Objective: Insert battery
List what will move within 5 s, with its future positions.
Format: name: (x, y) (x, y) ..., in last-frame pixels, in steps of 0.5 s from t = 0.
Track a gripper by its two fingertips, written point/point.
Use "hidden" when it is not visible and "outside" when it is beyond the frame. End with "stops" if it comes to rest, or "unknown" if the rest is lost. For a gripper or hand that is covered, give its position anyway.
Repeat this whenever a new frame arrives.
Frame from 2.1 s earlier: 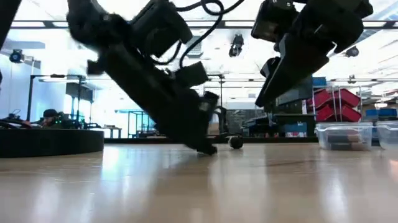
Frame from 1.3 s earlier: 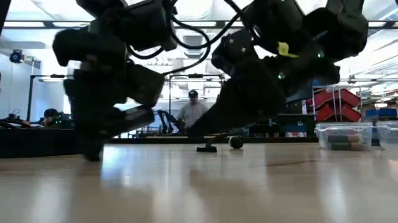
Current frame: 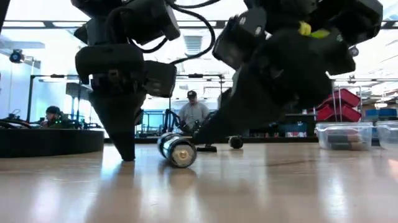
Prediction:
black flashlight body: (176, 149) (178, 149) (176, 148) (174, 147) (173, 147) (174, 146) (174, 146) (174, 146) (163, 144) (157, 128) (163, 117)
white battery holder: (180, 152) (177, 151) hidden hidden hidden (197, 147) (196, 147) (196, 147) (183, 146) (188, 142) (205, 142)
left gripper: (128, 161)/(132, 157) (165, 172)/(170, 157) (173, 166)/(180, 154) (182, 161)/(190, 151) (185, 150)/(192, 143) (180, 133)/(185, 128) (174, 136)/(177, 132) (167, 153)/(169, 147) (147, 155)/(151, 150) (138, 138)/(146, 132) (147, 124)/(153, 118)
right gripper: (194, 144)/(192, 138) (197, 151)/(192, 145) (197, 145)/(193, 140) (198, 140)/(194, 136) (203, 136)/(199, 131) (216, 134)/(210, 126) (223, 139)/(216, 131) (225, 151)/(216, 143) (232, 153)/(222, 146) (227, 159)/(219, 152) (218, 166)/(212, 159)

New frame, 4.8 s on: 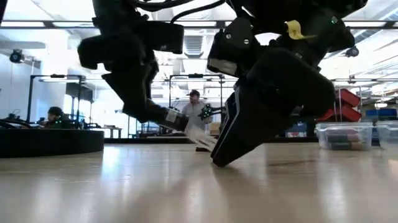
black flashlight body: (159, 115) (169, 120) (175, 122) (160, 126) (146, 139) (157, 140) (163, 139) (167, 141) (170, 142) (173, 143) (173, 144)
white battery holder: (201, 139) (211, 146) stops
left gripper: (142, 123)/(149, 116) (154, 126)/(159, 121) (164, 125)/(169, 122) (149, 128)/(154, 125) (135, 147)/(138, 143) (147, 152)/(148, 147) (154, 152)/(155, 147) (160, 152)/(161, 147) (164, 152)/(165, 147) (168, 152)/(168, 147) (167, 153)/(169, 148)
right gripper: (220, 167)/(213, 159) (216, 166)/(210, 158) (197, 157)/(193, 152) (204, 129)/(200, 125) (244, 132)/(237, 126) (252, 135)/(246, 132) (235, 124)/(231, 122) (261, 105)/(258, 103) (332, 107)/(330, 105) (359, 113)/(356, 111) (358, 110)/(354, 107)

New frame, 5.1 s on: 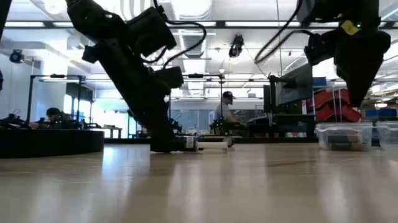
black flashlight body: (173, 144) (173, 144) (175, 143) (176, 140) (171, 130) (172, 122) (165, 119) (166, 114) stops
left gripper: (167, 153)/(169, 148) (187, 120)/(191, 112) (194, 137)/(198, 130) (199, 154)/(202, 149) (208, 154)/(212, 150) (208, 154)/(212, 150) (203, 155)/(206, 151) (203, 155)/(206, 151) (204, 155)/(207, 151) (203, 155)/(207, 151) (200, 155)/(204, 151)
right gripper: (357, 108)/(353, 106) (354, 105)/(350, 102) (350, 101)/(346, 98) (345, 98)/(341, 96) (337, 96)/(332, 94) (340, 97)/(336, 94) (341, 98)/(337, 95) (347, 98)/(343, 96) (376, 102)/(371, 99) (397, 109)/(397, 104) (397, 121)/(397, 118)

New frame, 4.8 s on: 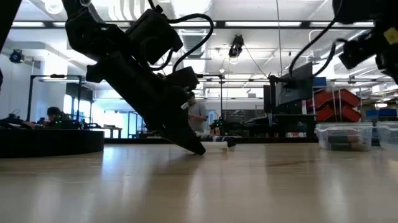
clear tub with dark batteries: (344, 136) (344, 136) (328, 136) (314, 136) (311, 136) stops
clear tub with silver batteries: (394, 135) (394, 135) (380, 136) (363, 136) (357, 137) (350, 137) stops
silver battery: hidden hidden hidden (341, 147) (333, 148) (329, 148) (333, 147) (338, 146) (341, 147) stops
right gripper: (397, 115)/(397, 111) (397, 131)/(397, 129) (370, 135)/(369, 133) (343, 135)/(340, 133) (346, 139)/(341, 136) (346, 147)/(340, 143) (352, 146)/(345, 143) (359, 144)/(352, 142) (361, 144)/(355, 142) (353, 144)/(348, 142) (349, 147)/(343, 145)

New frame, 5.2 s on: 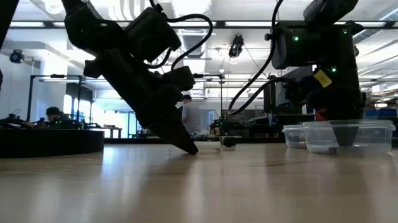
silver battery: (342, 147) (303, 116) (251, 121) (215, 118) (226, 118) (245, 110) (230, 117) (216, 123) (206, 119) (198, 108) (191, 125)
right gripper: (348, 148)/(342, 146) (312, 119)/(307, 117) (257, 120)/(252, 117) (226, 126)/(221, 123) (236, 123)/(231, 120) (254, 116)/(249, 112) (239, 125)/(235, 120) (224, 135)/(220, 129) (215, 132)/(210, 125) (210, 119)/(204, 112) (208, 106)/(203, 100)

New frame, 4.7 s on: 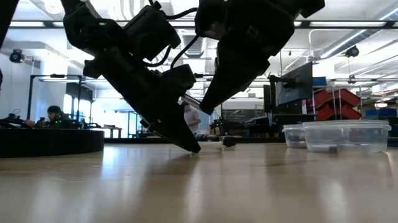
silver battery: (195, 103) (188, 140) (176, 156) (160, 158) (156, 158) (154, 158) (171, 156) (219, 114) (226, 111) (220, 123) (213, 137)
right gripper: (208, 115)/(201, 107) (208, 100)/(203, 95) (207, 115)/(203, 111) (164, 141)/(161, 136) (155, 162)/(148, 155) (160, 165)/(154, 158) (181, 163)/(178, 157) (232, 117)/(226, 111) (237, 112)/(232, 107) (231, 124)/(226, 119) (225, 138)/(220, 133)

